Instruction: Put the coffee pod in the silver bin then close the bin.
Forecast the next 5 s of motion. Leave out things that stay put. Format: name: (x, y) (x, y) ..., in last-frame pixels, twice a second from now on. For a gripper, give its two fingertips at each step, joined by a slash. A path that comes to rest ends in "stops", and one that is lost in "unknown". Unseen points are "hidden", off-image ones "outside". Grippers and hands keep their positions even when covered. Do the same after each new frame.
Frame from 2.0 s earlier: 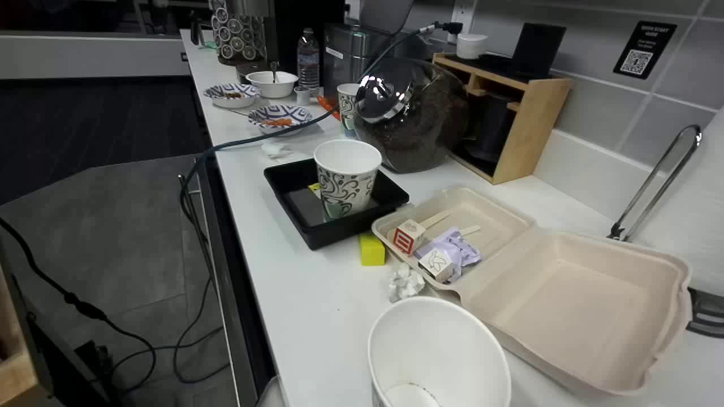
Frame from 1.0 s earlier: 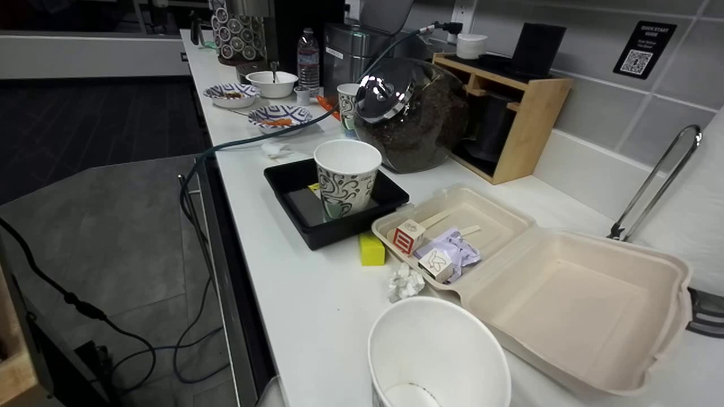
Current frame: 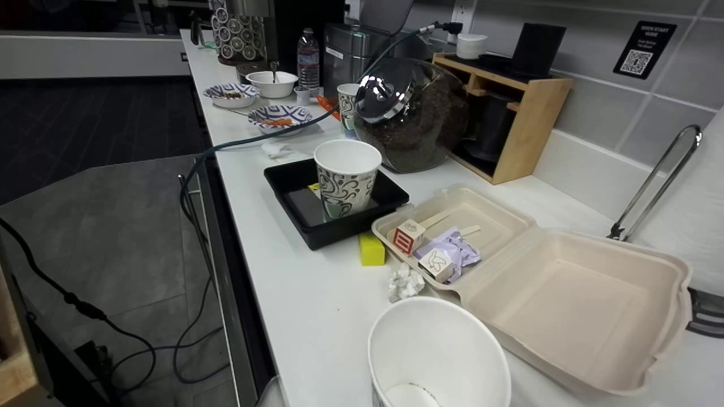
gripper: (161, 25)/(129, 14) (161, 25)/(129, 14) (172, 34)/(145, 20) (239, 38)/(218, 26) (284, 51)/(270, 43) (296, 60)/(284, 54) (297, 62)/(286, 55) (308, 73)/(297, 65) (313, 88)/(304, 81) (314, 93)/(306, 86) (313, 94)/(310, 91)

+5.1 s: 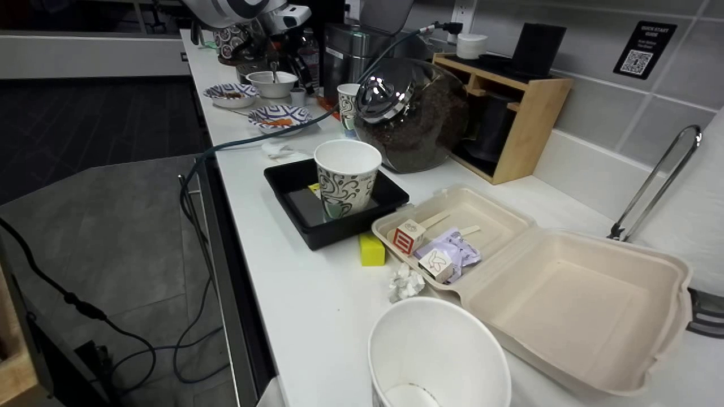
small white coffee pod: (297, 98) (297, 98) (297, 98) (297, 98) (297, 98) (297, 98) (296, 92) (285, 62) (268, 29) hidden hidden
gripper: (312, 92)/(311, 91) (314, 91)/(312, 88) (302, 91)/(297, 85) (296, 89)/(291, 82) (297, 94)/(292, 85) (298, 95)/(295, 89) (299, 93)/(296, 88) (287, 59)/(281, 55) outside outside outside

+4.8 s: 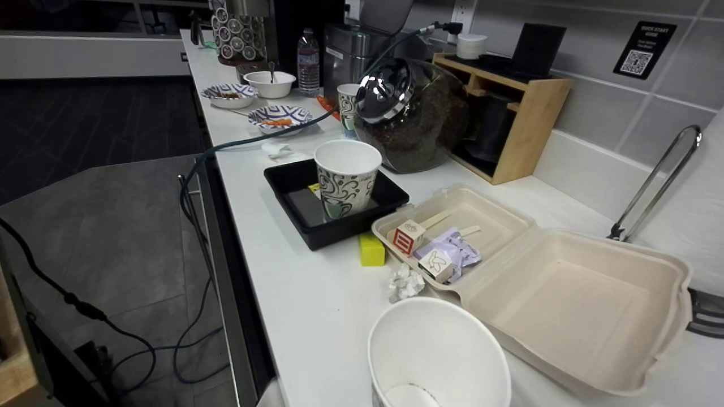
gripper: outside outside (350, 1)/outside (360, 27)/(357, 23) (359, 24)/(355, 18) outside outside (383, 5)/outside outside outside (379, 4)/outside

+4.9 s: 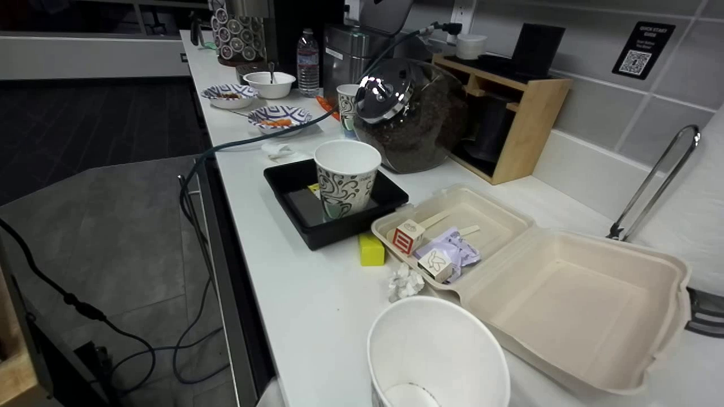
gripper: (378, 1)/outside (390, 20)/outside outside (405, 5)/outside outside outside (409, 7)/outside outside (409, 8)/outside (397, 14)/outside (376, 22)/outside

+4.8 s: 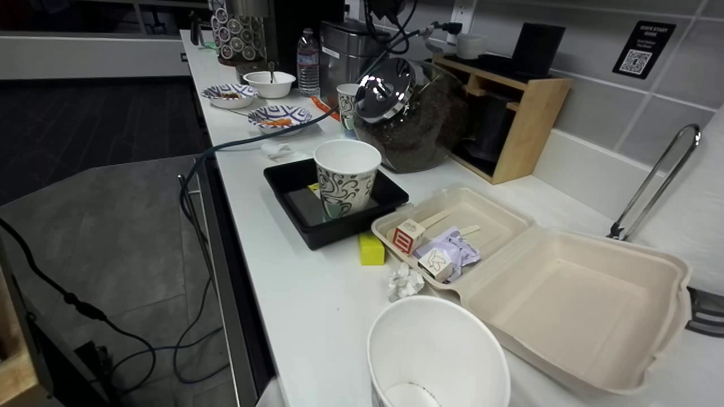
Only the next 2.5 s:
gripper: (384, 14)/outside (372, 22)/outside (399, 2)/outside (384, 8)/outside (342, 8)/outside (303, 14)/outside

